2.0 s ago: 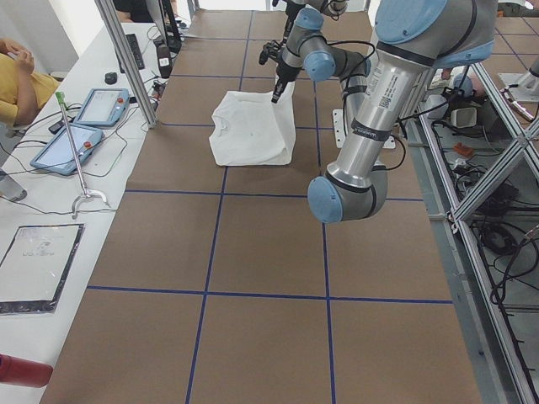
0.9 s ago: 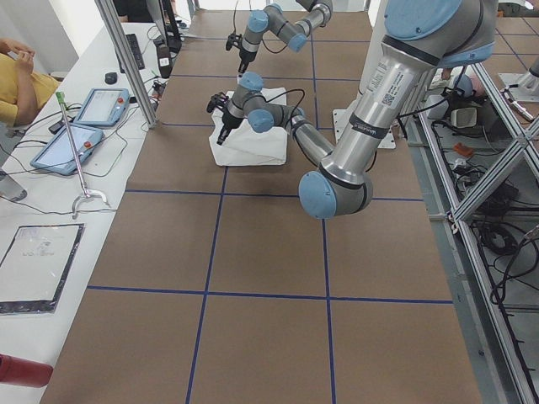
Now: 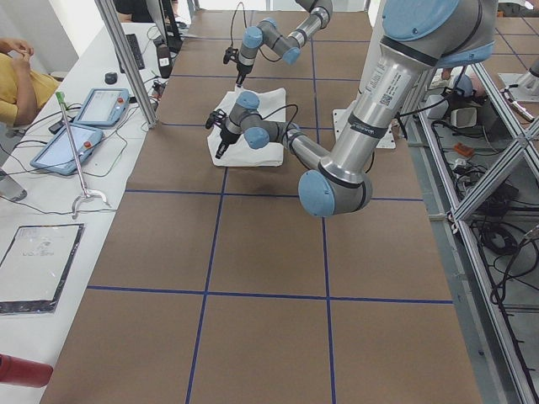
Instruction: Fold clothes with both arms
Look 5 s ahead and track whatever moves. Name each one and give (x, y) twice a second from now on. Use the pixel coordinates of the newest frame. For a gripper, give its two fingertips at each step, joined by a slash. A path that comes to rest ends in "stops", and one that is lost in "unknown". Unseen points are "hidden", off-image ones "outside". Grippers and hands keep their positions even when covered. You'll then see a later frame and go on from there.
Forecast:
white T-shirt: (247, 129) (247, 129) (247, 129) (247, 129) (247, 129) (244, 132) (237, 139) (228, 144) (218, 148) stops
robot's left gripper: (218, 158)/(218, 158) (218, 157)/(218, 157) (230, 154)/(236, 145) (261, 164)/(268, 149) (274, 162)/(277, 155) (276, 158)/(276, 157) (245, 169)/(245, 168) (197, 178)/(197, 178) (172, 172)/(172, 171) (164, 171)/(174, 162) (168, 173)/(181, 161)
robot's right gripper: (240, 88)/(240, 87) (238, 87)/(239, 85) (235, 86)/(238, 78) (237, 84)/(241, 72) (237, 84)/(241, 73) (237, 85)/(241, 73) (238, 87)/(242, 75) (239, 88)/(243, 76) (239, 89)/(243, 78) (243, 97)/(248, 86) (249, 114)/(259, 106)

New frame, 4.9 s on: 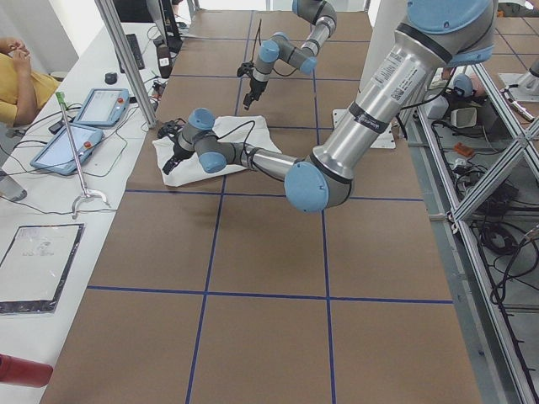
white T-shirt: (216, 149) (216, 149) (216, 149) (218, 148) (231, 141) (245, 133) stops
robot's left gripper: (167, 173)/(180, 161) (170, 173)/(183, 160) (170, 173)/(184, 161) (172, 177)/(185, 164) (174, 176)/(187, 163) (175, 176)/(188, 163) stops
robot's right gripper: (247, 110)/(256, 101) (254, 120)/(264, 113) (257, 122)/(265, 116) (259, 119)/(260, 118) (267, 106)/(267, 106) (289, 103)/(290, 102) (287, 102)/(291, 97) (270, 94)/(276, 83) (248, 110)/(255, 98) (237, 125)/(244, 115) (240, 127)/(242, 120)

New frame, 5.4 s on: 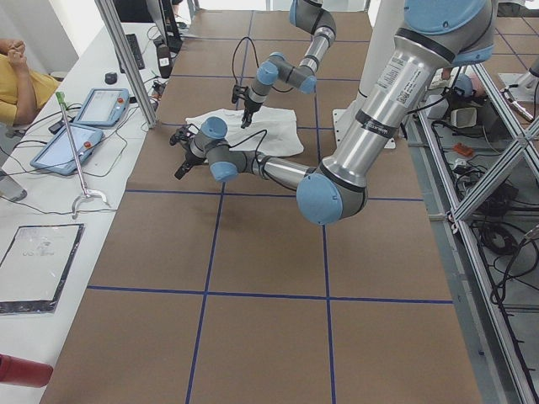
robot's left gripper: (178, 177)/(192, 164) (179, 178)/(192, 165) (179, 178)/(192, 165) (180, 180)/(193, 166) (181, 180)/(194, 166) (181, 180)/(194, 167) (187, 174)/(200, 160) (230, 156)/(240, 140) (261, 153)/(268, 136) (283, 154)/(287, 138) (290, 155)/(292, 140)
robot's right gripper: (243, 129)/(244, 122) (244, 127)/(244, 125) (247, 122)/(247, 122) (252, 110)/(252, 110) (246, 108)/(248, 103) (252, 113)/(256, 102) (269, 106)/(272, 97) (274, 98)/(277, 89) stops

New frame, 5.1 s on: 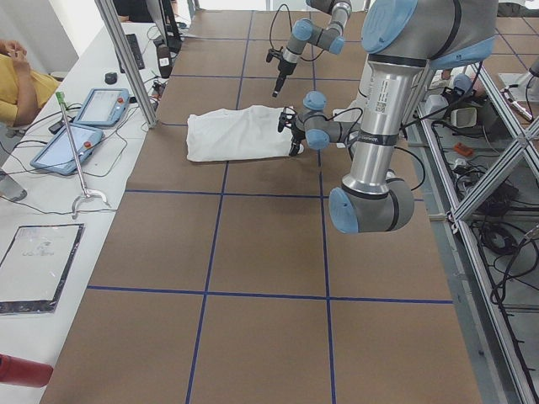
robot's left gripper: (290, 155)/(293, 141) (291, 154)/(293, 144) (292, 148)/(292, 148) stops
robot's right gripper: (274, 98)/(277, 89) (274, 98)/(277, 89) (273, 97)/(277, 90) (275, 101)/(282, 98) (281, 109)/(289, 106) (282, 111)/(290, 106) (285, 113)/(293, 109) (286, 117)/(295, 112) (286, 118)/(295, 114) (285, 119)/(293, 115) (286, 119)/(288, 118)

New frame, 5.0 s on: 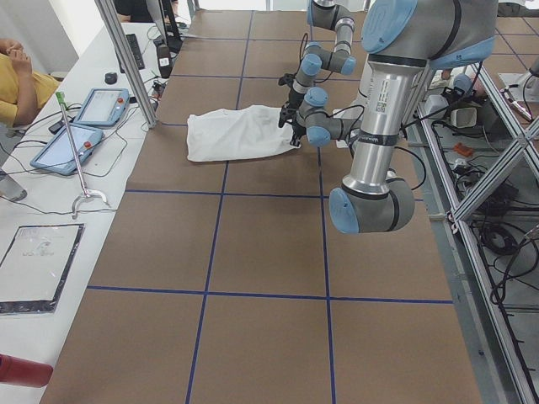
white T-shirt: (243, 133) (253, 129) (263, 126) (272, 125) (271, 128) (263, 132) (257, 135) stops
robot's left gripper: (292, 144)/(292, 144) (292, 141)/(292, 140) (302, 122)/(302, 121) (313, 104)/(313, 104) (287, 117)/(287, 117) (253, 127)/(253, 127) (237, 136)/(237, 136) (231, 138)/(233, 134) (236, 143)/(244, 131) (250, 150)/(257, 138) (227, 152)/(232, 140)
robot's right gripper: (286, 119)/(288, 118) (286, 116)/(287, 116) (295, 93)/(296, 92) (304, 80)/(305, 80) (286, 92)/(287, 91) (268, 98)/(269, 98) (253, 107)/(255, 107) (246, 109)/(250, 106) (245, 105)/(255, 98) (251, 97)/(259, 90) (251, 97)/(259, 90)

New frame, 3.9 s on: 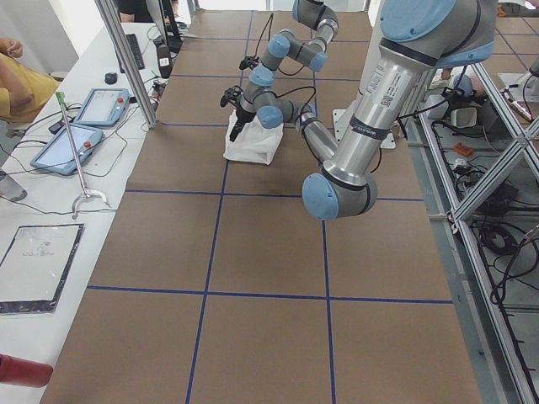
robot's left gripper: (232, 140)/(239, 129) (249, 149)/(256, 136) (236, 151)/(243, 139) (204, 158)/(210, 146) (192, 151)/(203, 139) (194, 152)/(207, 139) (195, 153)/(208, 141) (196, 154)/(209, 141) (196, 154)/(209, 141) (197, 153)/(209, 140) (210, 151)/(220, 137)
robot's right gripper: (243, 107)/(253, 100) (250, 98)/(258, 91) (251, 97)/(259, 90) (252, 98)/(259, 90) (249, 104)/(258, 97) (239, 117)/(249, 111) (238, 116)/(244, 113) (239, 114)/(239, 114) (236, 110)/(236, 110) (235, 110)/(235, 110) (226, 107)/(234, 101)

